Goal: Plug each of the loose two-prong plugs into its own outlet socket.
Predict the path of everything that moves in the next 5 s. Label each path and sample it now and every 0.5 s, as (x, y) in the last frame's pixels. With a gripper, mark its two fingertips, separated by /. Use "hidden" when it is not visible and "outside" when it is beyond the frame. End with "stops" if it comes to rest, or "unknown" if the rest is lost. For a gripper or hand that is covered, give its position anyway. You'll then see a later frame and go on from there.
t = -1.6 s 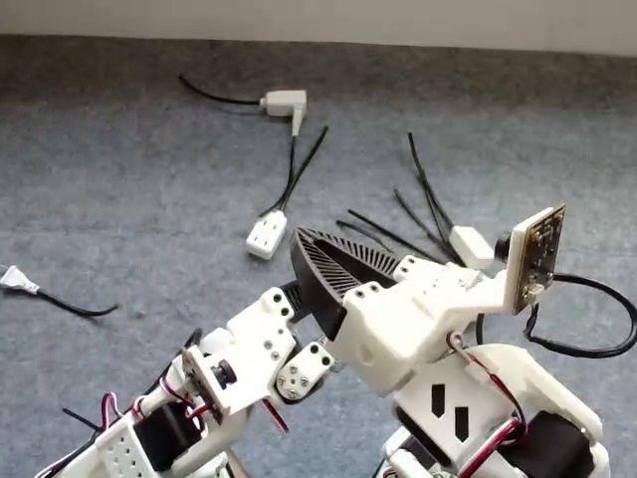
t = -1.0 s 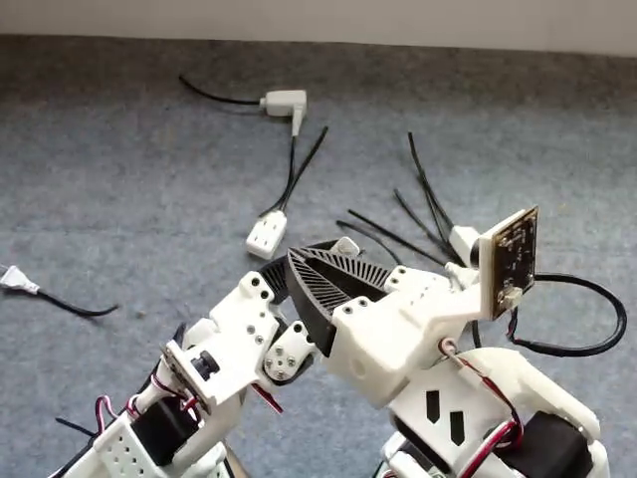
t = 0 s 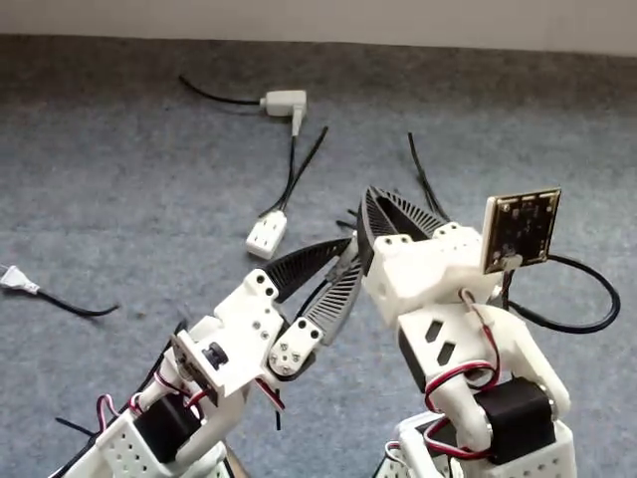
white plug with black cord: (350, 252) hidden hidden (351, 253) (349, 251) (344, 237) (308, 203) hidden hidden (247, 216) (254, 220)
left gripper: (351, 239)/(364, 253) (349, 240)/(363, 253) (347, 240)/(362, 254) (353, 241)/(366, 255) (350, 238)/(363, 253) (337, 230)/(355, 242) (298, 199)/(316, 205) (268, 201)/(285, 200) (240, 211)/(256, 205) (236, 221)/(253, 214) (242, 224)/(260, 220)
right gripper: (366, 189)/(373, 186) (344, 197)/(351, 194) (322, 205)/(329, 202) (368, 183)/(375, 180) (365, 185)/(372, 182) (435, 175)/(449, 171) (447, 266)/(459, 263) (433, 286)/(443, 283) (412, 288)/(422, 286) (398, 293)/(407, 291) (394, 297)/(403, 295)

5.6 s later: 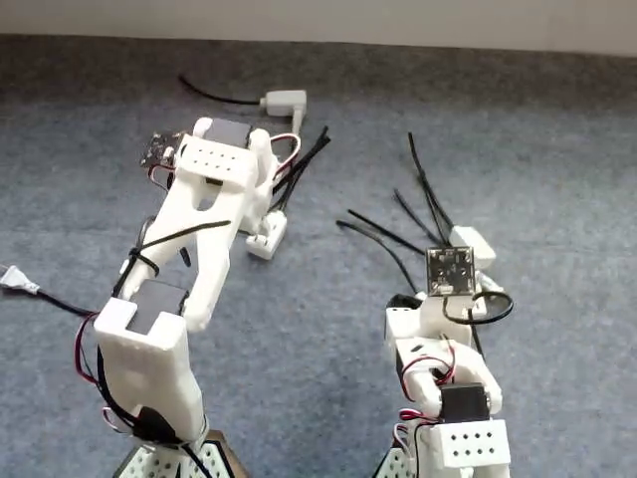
white plug with black cord: (255, 227) (255, 231) (256, 229) (257, 228) (258, 226) (260, 223) (261, 221) (266, 239) (274, 243) (287, 169) (285, 125)
white outlet socket with black cord: (267, 234) (267, 234) (268, 234) (270, 233) (273, 233) (278, 233) (282, 233) (282, 237) (284, 218) (289, 171) hidden
left gripper: (244, 232)/(262, 227) (244, 236)/(262, 231) (245, 236)/(263, 230) (247, 236)/(265, 230) (249, 233)/(267, 227) (250, 223)/(268, 220) (251, 215)/(268, 217) (260, 217)/(273, 240) (276, 201)/(285, 244) (279, 126)/(297, 157) (249, 83)/(286, 94)

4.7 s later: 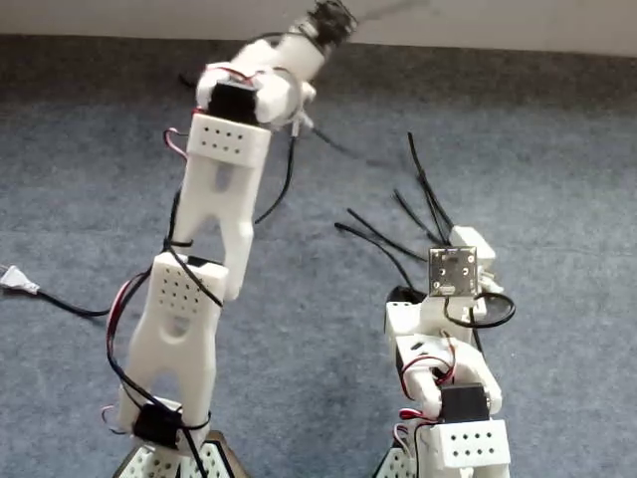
white plug with black cord: (301, 116) (274, 130) (259, 138) stops
white outlet socket with black cord: hidden hidden hidden hidden (437, 320) (437, 320) (437, 320) hidden hidden hidden (282, 259)
left gripper: (275, 78)/(307, 98) (232, 86)/(273, 91) (152, 120)/(204, 111) (67, 187)/(129, 169) (67, 235)/(130, 215) (72, 255)/(132, 233) (66, 259)/(124, 235) (66, 259)/(124, 235) (68, 262)/(126, 238) (62, 265)/(120, 239) (57, 267)/(114, 241)
right gripper: (392, 289)/(401, 287) (392, 289)/(401, 287) (394, 288)/(403, 286) (415, 281)/(424, 279) (444, 271)/(456, 268) (431, 285)/(457, 278) (420, 313)/(460, 297) (423, 329)/(463, 309) (432, 327)/(460, 312) (358, 294)/(387, 287) (284, 261)/(315, 262)

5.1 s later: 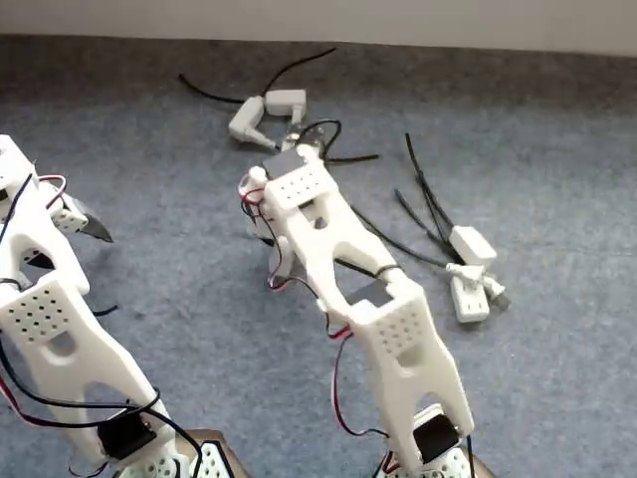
white outlet socket with black cord: (282, 259) (263, 245) (260, 242) (251, 238) (241, 234) stops
white plug with black cord: hidden hidden hidden hidden hidden (18, 281) hidden hidden hidden hidden (19, 268)
left gripper: (56, 268)/(112, 241) (56, 268)/(112, 241) (56, 268)/(112, 241) (56, 268)/(112, 241) (56, 268)/(112, 241) (45, 256)/(103, 229) (30, 267)/(83, 240) (15, 284)/(62, 257) (8, 291)/(44, 266) (12, 283)/(35, 263) (10, 276)/(33, 259)
right gripper: (269, 254)/(301, 257) (250, 236)/(281, 243) (245, 227)/(290, 233) (250, 193)/(297, 198) (257, 152)/(302, 156) (300, 136)/(341, 135) (313, 134)/(353, 132) (317, 134)/(356, 132) stops

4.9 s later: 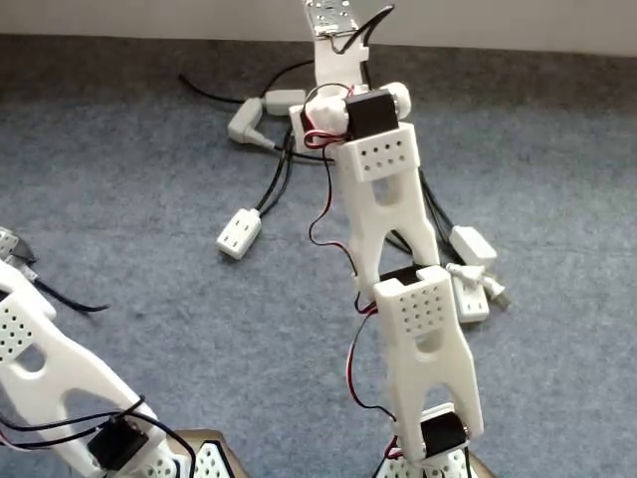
white plug with black cord: (19, 268) hidden hidden (92, 90) (163, 142) (279, 171) hidden hidden hidden hidden hidden
left gripper: (10, 278)/(33, 261) (10, 269)/(32, 253) (12, 159)/(34, 149) (80, 92)/(105, 87) (149, 146)/(181, 142) (263, 169)/(298, 171) (265, 173)/(300, 177) (267, 177)/(302, 182) (256, 172)/(289, 175) (245, 167)/(276, 168) (232, 180)/(259, 183)
right gripper: (318, 134)/(358, 131) (318, 134)/(358, 131) (318, 134)/(358, 131) (317, 115)/(358, 112) (326, 112)/(368, 108) (336, 147)/(383, 154) (303, 176)/(345, 169) (269, 204)/(307, 184) (329, 193)/(369, 178) (390, 181)/(431, 173) (441, 209)/(482, 206)

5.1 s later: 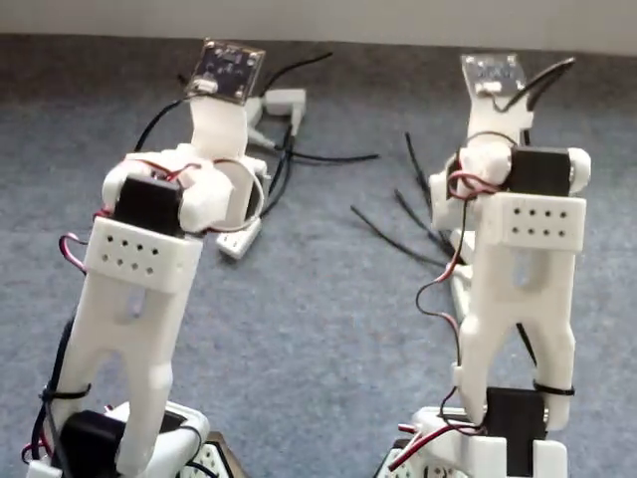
white plug with black cord: hidden (225, 214) (229, 223) (231, 235) (225, 231) (223, 231) (227, 235) (228, 236) (229, 240) (228, 237) (230, 231)
left gripper: (229, 187)/(255, 193) (214, 209)/(234, 218) (218, 219)/(239, 229) (220, 231)/(241, 242) (214, 226)/(234, 237) (213, 226)/(232, 237) (216, 231)/(236, 242) (217, 232)/(236, 243) (218, 235)/(238, 246) (217, 233)/(237, 244) (219, 227)/(239, 238)
right gripper: (448, 227)/(490, 224) (438, 294)/(488, 289) (438, 317)/(488, 309) (438, 324)/(486, 315) stops

